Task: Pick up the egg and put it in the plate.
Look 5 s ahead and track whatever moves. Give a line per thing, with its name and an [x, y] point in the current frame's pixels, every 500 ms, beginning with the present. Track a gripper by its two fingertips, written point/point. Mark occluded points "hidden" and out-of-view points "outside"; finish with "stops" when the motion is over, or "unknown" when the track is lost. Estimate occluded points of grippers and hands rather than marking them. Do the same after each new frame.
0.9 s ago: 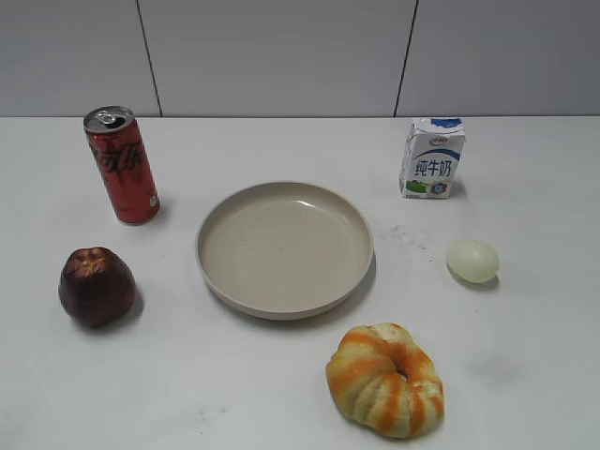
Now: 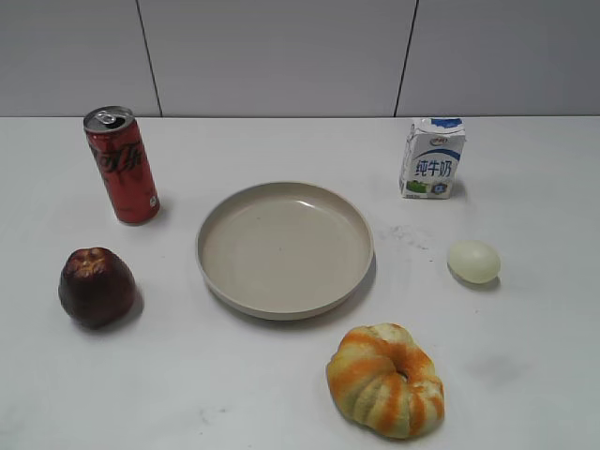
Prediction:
pale egg: [473, 262] [473, 262] [474, 262] [476, 261] [476, 247] [390, 199] [301, 206] [286, 228] [291, 237] [289, 241] [288, 243]
black robot gripper: outside [558, 231]/[595, 220] [480, 252]/[524, 230] [456, 270]/[500, 249] [452, 262]/[499, 237] [364, 218]/[411, 189] [279, 227]/[320, 195] [286, 220]/[329, 191] [354, 168]/[403, 147] outside outside

